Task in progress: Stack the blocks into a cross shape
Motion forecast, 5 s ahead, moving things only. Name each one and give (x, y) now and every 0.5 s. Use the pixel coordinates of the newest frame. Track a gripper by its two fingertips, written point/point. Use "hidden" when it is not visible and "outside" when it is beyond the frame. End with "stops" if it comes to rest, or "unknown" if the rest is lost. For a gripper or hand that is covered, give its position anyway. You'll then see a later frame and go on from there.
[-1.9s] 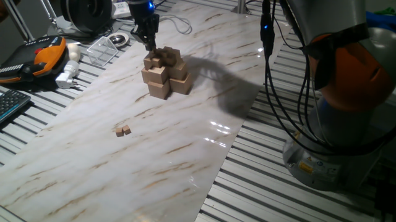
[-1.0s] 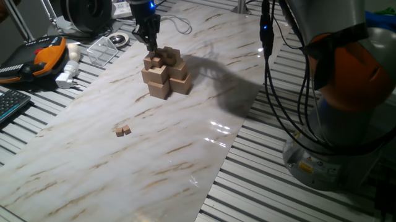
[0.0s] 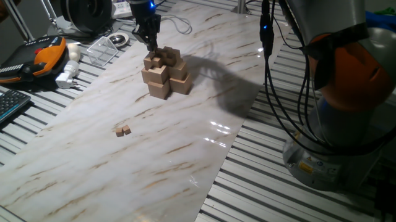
gripper: (150, 49)/(153, 47) (151, 49)/(154, 47) (151, 50)/(154, 47) (152, 50)/(155, 47) (152, 50)/(156, 48) (152, 50)/(156, 48) (151, 51)/(156, 47) (146, 50)/(151, 46) (141, 59)/(147, 54) (141, 66)/(148, 62) (142, 66)/(148, 62)

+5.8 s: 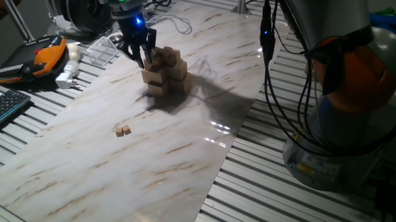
gripper: (141, 66)/(148, 62) (133, 80)/(140, 76) (126, 98)/(133, 94) (119, 106)/(127, 102) (119, 106)/(127, 102) (117, 107)/(129, 99) (115, 120)/(128, 112) (112, 129)/(125, 121) (113, 134)/(126, 126) (112, 130)/(125, 122) (112, 131)/(125, 123)

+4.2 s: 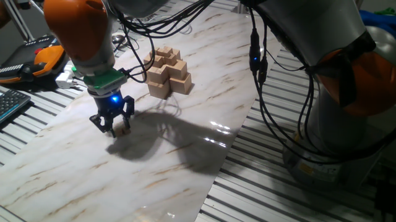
small wooden cube: (119, 132) (119, 132) (119, 132) (119, 132) (119, 132) (119, 132) (119, 133) (120, 123) (120, 114) (121, 105) (118, 110)
gripper: (113, 134)/(126, 126) (112, 130)/(125, 122) (112, 131)/(124, 123) (110, 130)/(123, 122) (109, 132)/(122, 124) (110, 134)/(123, 126) (113, 133)/(120, 128) (113, 130)/(119, 126) (118, 113)/(124, 109) (119, 106)/(125, 101) (115, 110)/(121, 105)

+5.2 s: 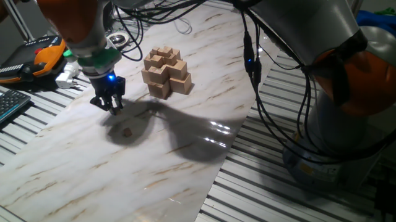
small wooden cube: (117, 111) (121, 115) (121, 115) (121, 115) (121, 115) (121, 115) (121, 115) (122, 113) (124, 104) (129, 93) (132, 90)
gripper: (113, 112)/(118, 107) (111, 115)/(119, 108) (110, 117)/(120, 108) (112, 115)/(122, 106) (115, 115)/(123, 110) (115, 114)/(124, 109) (115, 115)/(124, 111) (117, 115)/(122, 112) (118, 108)/(124, 106) (127, 91)/(132, 89) (132, 85)/(138, 84)

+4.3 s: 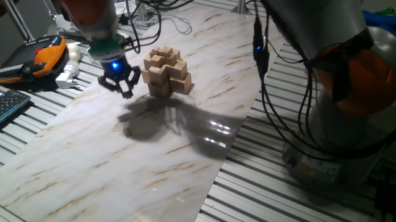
small wooden cube: (127, 94) (131, 91) (134, 88) (136, 86) (137, 83) (140, 70) (145, 51) (154, 36) (161, 34) (161, 36) (162, 38)
gripper: (124, 95)/(130, 93) (132, 85)/(138, 84) (133, 85)/(139, 84) (133, 85)/(139, 84) (133, 85)/(139, 84) (137, 64)/(143, 63) (143, 43)/(149, 42) (153, 36)/(159, 35) (159, 32)/(164, 32) (157, 35)/(163, 35) (159, 38)/(164, 38)

